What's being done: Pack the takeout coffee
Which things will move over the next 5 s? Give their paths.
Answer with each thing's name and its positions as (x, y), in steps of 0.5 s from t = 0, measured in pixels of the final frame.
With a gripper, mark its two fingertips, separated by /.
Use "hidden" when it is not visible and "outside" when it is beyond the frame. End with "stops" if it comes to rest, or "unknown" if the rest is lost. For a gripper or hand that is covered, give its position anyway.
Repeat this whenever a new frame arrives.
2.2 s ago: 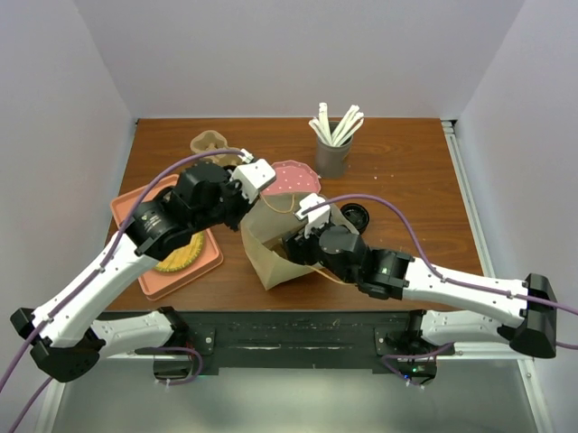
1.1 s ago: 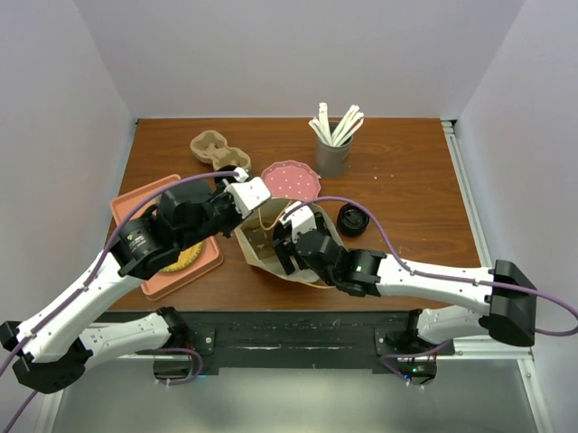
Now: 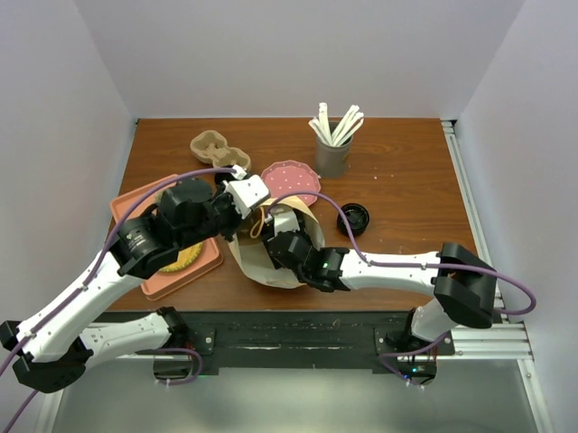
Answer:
brown paper bag: (276, 242) (282, 235) (288, 233) (289, 234) (289, 237) (285, 235) (282, 232) (280, 228) (284, 232) (292, 239) (289, 239)
black lidded coffee cup: hidden hidden (275, 222) (277, 235) (278, 248) (279, 241) (275, 241) (271, 242) (263, 236) (272, 248) (265, 242)
robot's left gripper: (253, 209)/(253, 209) (253, 206)/(253, 206) (251, 210)/(251, 210) (250, 218)/(250, 218) (252, 207)/(252, 207) (240, 201)/(240, 201) (247, 202)/(247, 202) (246, 203)/(246, 203) (250, 203)/(250, 203) (261, 216)/(261, 216) (259, 213)/(259, 213)
robot's right gripper: (274, 247)/(292, 237) (284, 238)/(285, 238) (280, 240)/(281, 239) (287, 233)/(287, 233) (277, 246)/(291, 234) (265, 229)/(290, 217) (253, 209)/(281, 202) (267, 219)/(291, 208) (266, 248)/(291, 232) (266, 256)/(290, 234) (268, 259)/(292, 239)

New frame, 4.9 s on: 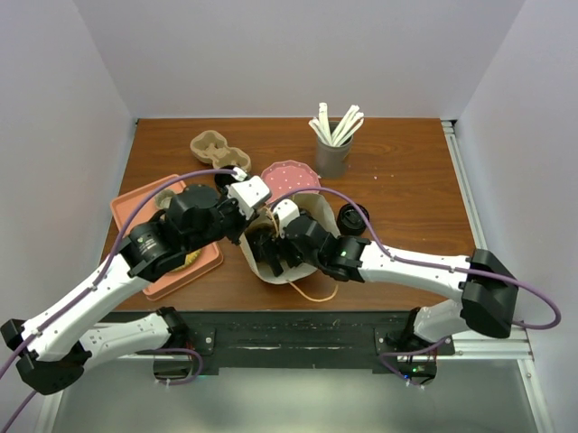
brown paper bag: (290, 239) (286, 236) (284, 232) (281, 229) (283, 232) (287, 236) (286, 239) (283, 239) stops
black lidded coffee cup: (265, 244) (265, 238) (266, 235) (266, 233) (269, 232) (270, 237) stops
robot's right gripper: (267, 259)/(292, 238) (266, 258)/(290, 238) (266, 259)/(283, 235) (269, 253)/(285, 227) (276, 254)/(286, 225) (274, 257)/(284, 230) (272, 260)/(282, 231) (271, 261)/(278, 231) (266, 260)/(273, 231) (267, 257)/(272, 237) (274, 256)/(280, 237)

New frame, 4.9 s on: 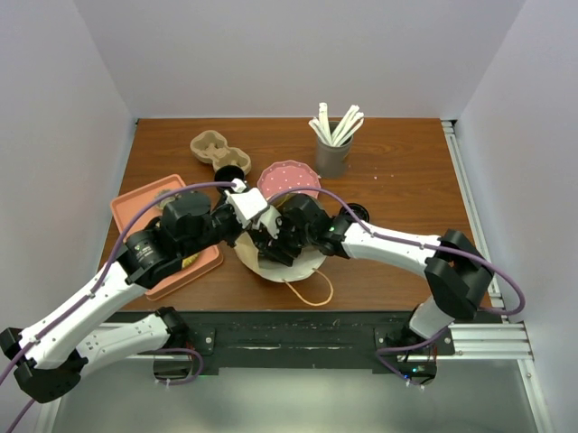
brown paper bag: (280, 238) (284, 233) (290, 233) (288, 229) (286, 225) (281, 222) (280, 225) (278, 228) (271, 232) stops
black lidded coffee cup: (265, 236) (269, 235) (277, 234) (287, 224) (305, 224) (316, 227) (325, 162) hidden hidden (350, 269) (347, 279)
cardboard cup carrier: hidden hidden (279, 244) (280, 239) (280, 236) (277, 234) stops
robot's left gripper: (256, 214)/(256, 214) (257, 215)/(257, 215) (259, 213)/(259, 213) (259, 211)/(259, 211) (258, 207)/(258, 207) (250, 205)/(250, 205) (246, 214)/(246, 214) (247, 220)/(247, 220) (245, 233)/(245, 233) (250, 228)/(250, 228) (247, 225)/(247, 225)
robot's right gripper: (271, 257)/(277, 238) (276, 250)/(283, 231) (291, 252)/(299, 232) (302, 241)/(313, 220) (323, 242)/(334, 220) (334, 248)/(345, 227) (330, 180)/(353, 171) (355, 212)/(379, 210) (362, 263)/(384, 265) (338, 269)/(365, 271) (330, 242)/(354, 249)

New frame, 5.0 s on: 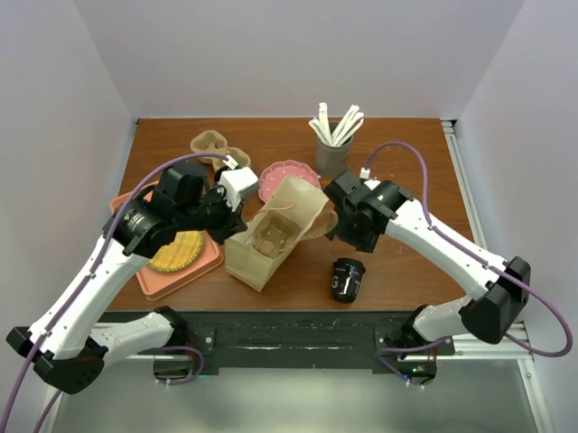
black lidded coffee cup: (347, 280) (350, 281) (367, 288) (373, 288) (363, 284) (360, 282) (362, 285) (361, 285) (359, 284) (355, 283) (353, 283)
robot's right gripper: (333, 238)/(357, 247) (350, 251)/(362, 268) (366, 253)/(375, 270) (371, 256)/(380, 273) (380, 255)/(387, 270) (380, 265)/(388, 280) (376, 261)/(384, 277) (374, 265)/(383, 281) (374, 265)/(380, 276) (373, 260)/(379, 272) (366, 259)/(373, 273)

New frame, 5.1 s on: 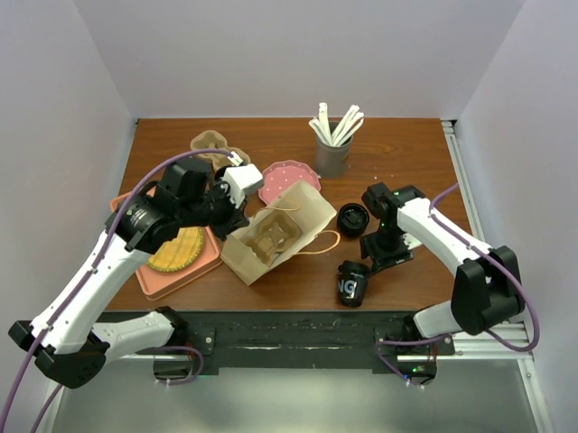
brown paper bag: (276, 232) (276, 233) (276, 233) (274, 232) (272, 232) (268, 236) (262, 238) (256, 248) (254, 247) (254, 246) (259, 244)
black lidded coffee cup: (352, 283) (346, 282) (342, 283) (343, 283) (345, 282) (345, 282) (344, 282) (345, 283) (344, 285) (343, 279) (355, 237)
cardboard cup carrier: (273, 237) (272, 238) (271, 238) (270, 238) (271, 236) (270, 237) (265, 241) (259, 250) stops
robot's left gripper: (248, 222)/(248, 222) (247, 221)/(247, 221) (246, 221)/(246, 221) (235, 212)/(235, 212) (235, 213)/(235, 213) (231, 214)/(231, 214) (225, 218)/(225, 218) (218, 227)/(218, 227) (217, 227)/(217, 227) (217, 226)/(217, 226) (223, 224)/(223, 224)
robot's right gripper: (365, 259)/(372, 274) (357, 261)/(364, 274) (358, 259)/(358, 259) (336, 220)/(363, 229) (327, 252)/(359, 254) (326, 257)/(357, 254) (327, 260)/(355, 257) (327, 263)/(355, 260) (331, 267)/(353, 265) (330, 262)/(351, 260) (334, 218)/(357, 219)

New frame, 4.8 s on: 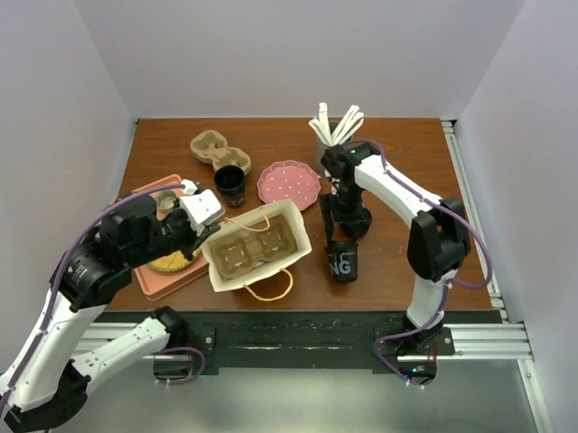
brown paper bag: (256, 245) (264, 242) (271, 236) (276, 233) (275, 235) (275, 235) (276, 235) (278, 235) stops
black lidded coffee cup: (342, 261) (374, 200) (394, 191) (395, 201) (398, 212) stops
cardboard cup carrier: (253, 247) (260, 245) (267, 243) (271, 241) (273, 242) (275, 240) stops
robot's left gripper: (220, 225)/(220, 225) (227, 222)/(227, 222) (235, 215)/(235, 215) (240, 212)/(240, 212) (242, 213)/(242, 213) (242, 213)/(242, 213) (242, 213)/(242, 213) (243, 213)/(243, 213) stops
robot's right gripper: (331, 242)/(353, 240) (359, 183)/(383, 185) (389, 172)/(410, 177) (390, 181)/(410, 190) (389, 196)/(417, 209) (387, 200)/(416, 211) (390, 201)/(419, 212) (393, 199)/(422, 210) (395, 197)/(421, 207) stops

